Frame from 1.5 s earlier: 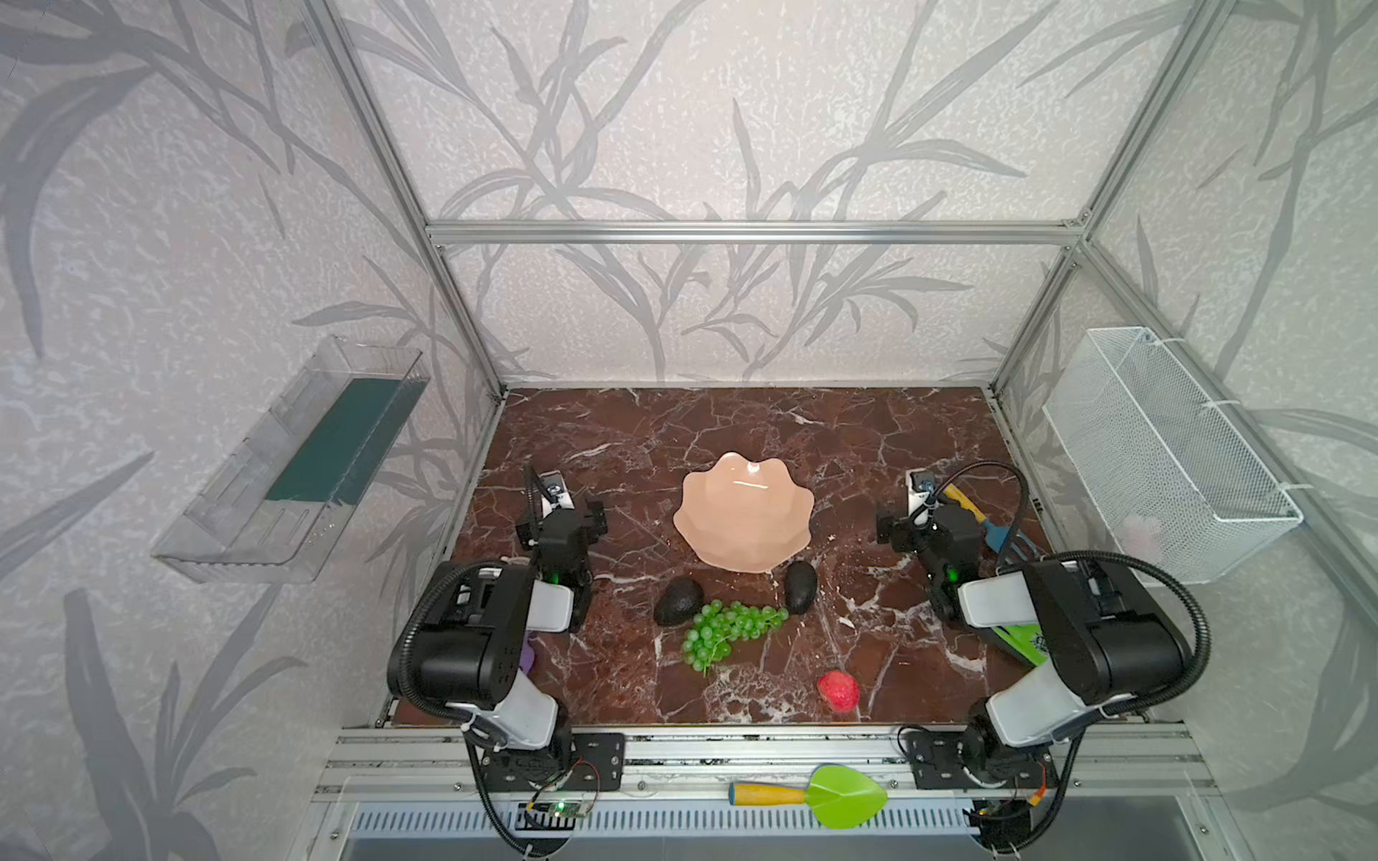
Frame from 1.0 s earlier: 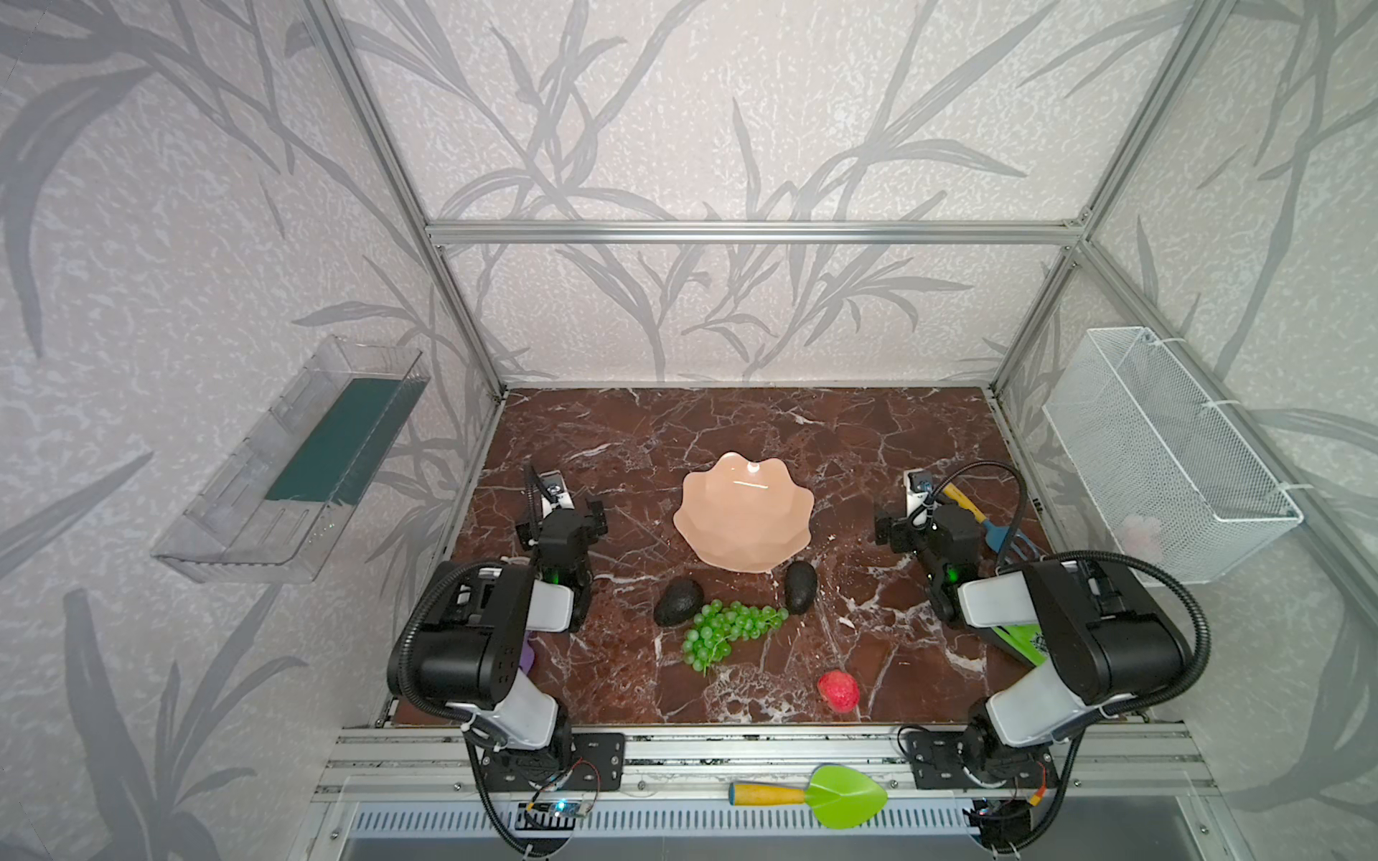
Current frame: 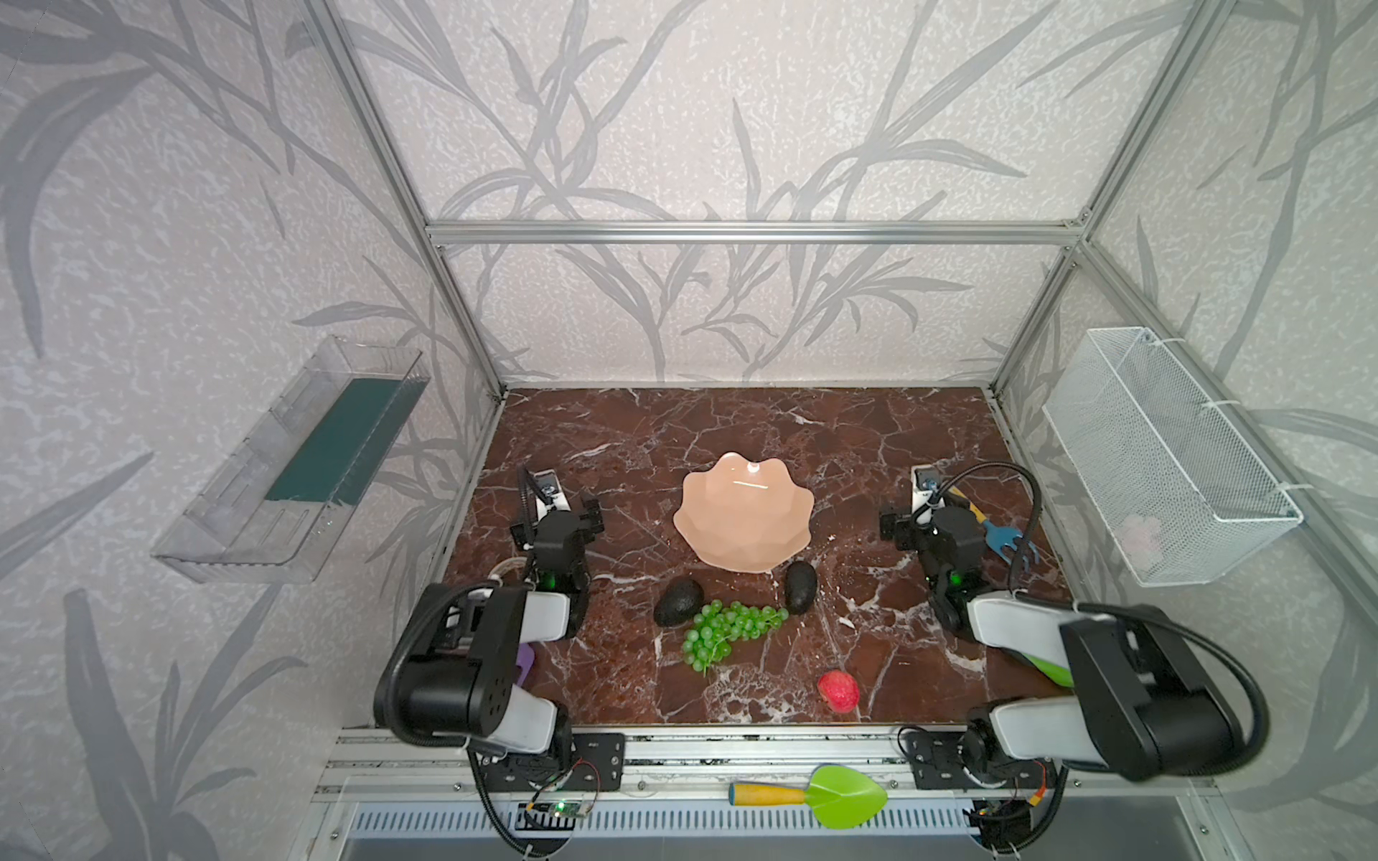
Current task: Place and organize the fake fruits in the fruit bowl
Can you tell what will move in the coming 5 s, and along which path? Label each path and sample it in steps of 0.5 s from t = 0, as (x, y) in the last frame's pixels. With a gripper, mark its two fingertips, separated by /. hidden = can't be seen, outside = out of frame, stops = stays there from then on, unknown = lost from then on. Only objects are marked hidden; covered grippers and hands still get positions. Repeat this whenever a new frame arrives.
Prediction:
red fake apple: (838, 689) (838, 689) (838, 689) (838, 689) hidden hidden hidden hidden hidden (736, 510) (730, 523)
robot's left gripper: (524, 505)/(580, 491) (513, 476)/(562, 451) (526, 490)/(573, 463) (525, 496)/(572, 467) (524, 499)/(571, 470) (523, 500)/(570, 471) (527, 509)/(572, 478) (560, 521)/(605, 496) (617, 570)/(663, 558) (641, 604)/(688, 599) (654, 610)/(685, 607)
robot's right gripper: (884, 496)/(938, 490) (857, 498)/(907, 497) (822, 661)/(872, 645) (819, 685)/(857, 676) (825, 690)/(872, 677) (829, 687)/(859, 680) (774, 548)/(804, 541) (724, 495)/(747, 484) (718, 507)/(748, 494) (740, 462)/(789, 447) (765, 489)/(815, 477)

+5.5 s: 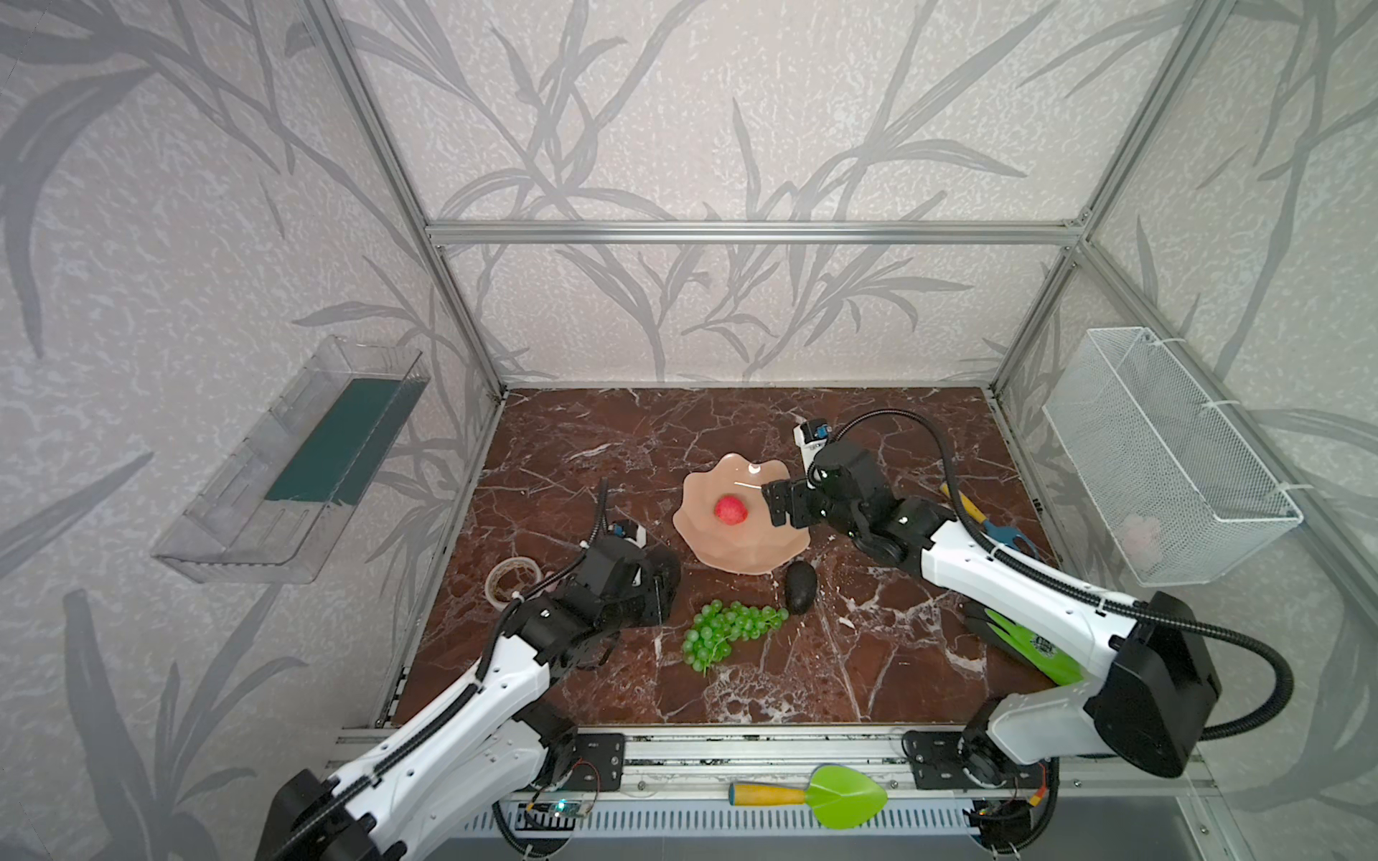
dark fake avocado: (661, 575) (695, 521) (760, 506) (764, 521) (761, 524) (760, 525) (760, 525) (760, 525) hidden hidden hidden
dark fake avocado: (799, 585) (799, 585) (799, 585) (799, 585) (799, 585) (799, 585) (801, 583) (810, 532) (724, 517) (724, 530) (726, 530)
robot's left gripper: (648, 592)/(675, 590) (685, 537)/(712, 537) (746, 518)/(771, 520) (754, 534)/(777, 535) (751, 530)/(783, 531) (674, 480)/(721, 479) (585, 520)/(638, 507) (576, 526)/(627, 509) (562, 538)/(613, 519) stops
robot's right gripper: (764, 488)/(814, 476) (780, 506)/(831, 495) (800, 530)/(851, 521) (808, 549)/(858, 542) (796, 568)/(843, 562) (783, 593)/(825, 585) (791, 588)/(818, 584) (800, 541)/(828, 533) (718, 523)/(741, 508) (710, 540)/(734, 524) (716, 532)/(749, 509)

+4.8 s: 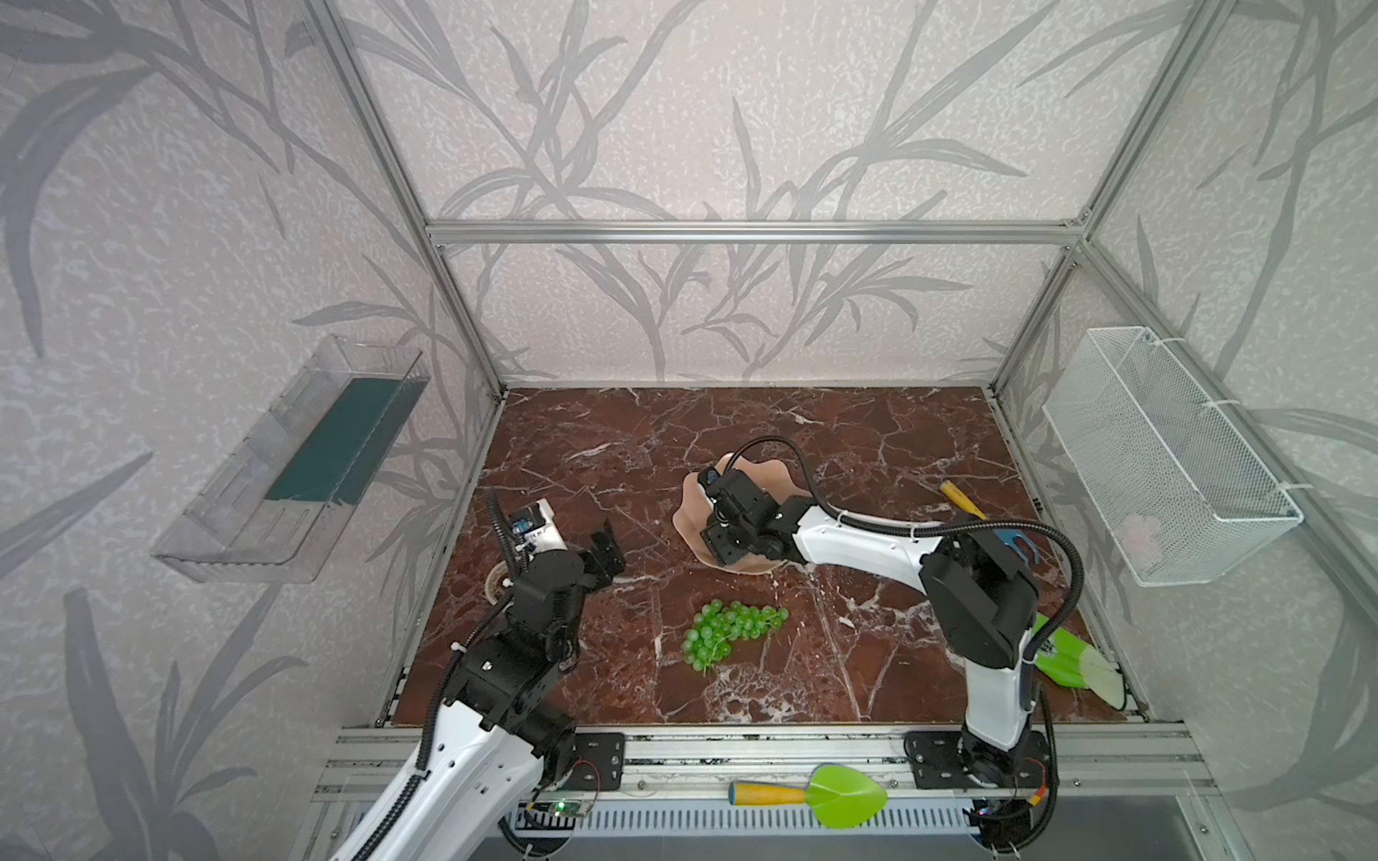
green grape bunch: (728, 631) (728, 631) (728, 631) (728, 631) (728, 632) (721, 638) (718, 636) (717, 619) (724, 548) (730, 514) (729, 511)
robot's right gripper: (708, 540)/(738, 519) (743, 585)/(776, 545) (730, 657)/(742, 597) (713, 654)/(720, 594) (714, 665)/(719, 607) (711, 660)/(715, 620) (712, 651)/(715, 629) (706, 627)/(710, 608) (709, 547)/(717, 530) (720, 502)/(729, 492) (724, 496)/(747, 479)

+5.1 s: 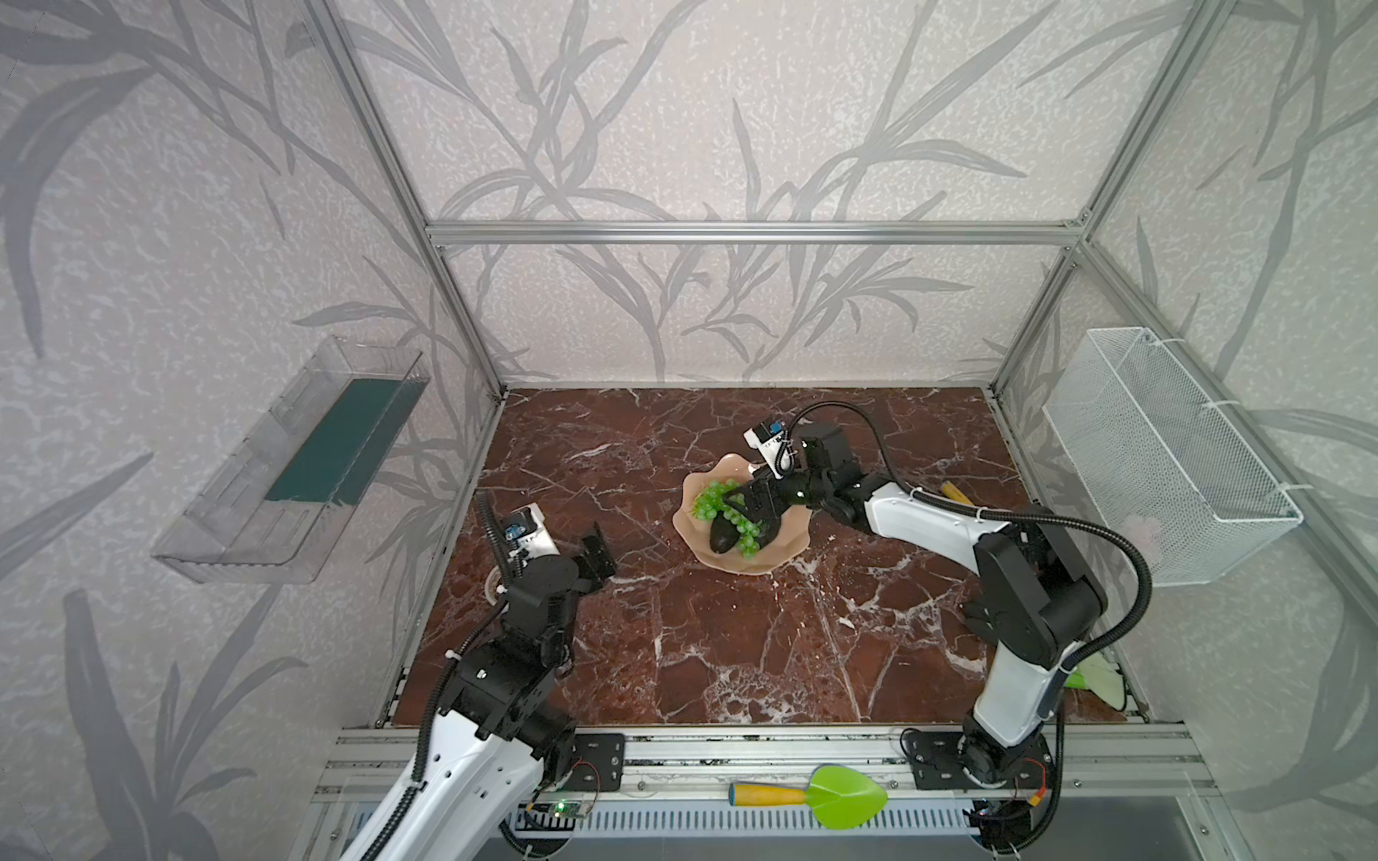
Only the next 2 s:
robot's left gripper: (542, 545)/(596, 524) (532, 540)/(591, 523) (518, 543)/(575, 525) (531, 519)/(585, 507) (529, 507)/(583, 495)
robot's right gripper: (722, 497)/(750, 476) (802, 474)/(852, 451) (886, 520)/(942, 514) (889, 504)/(944, 500) (887, 503)/(941, 499)

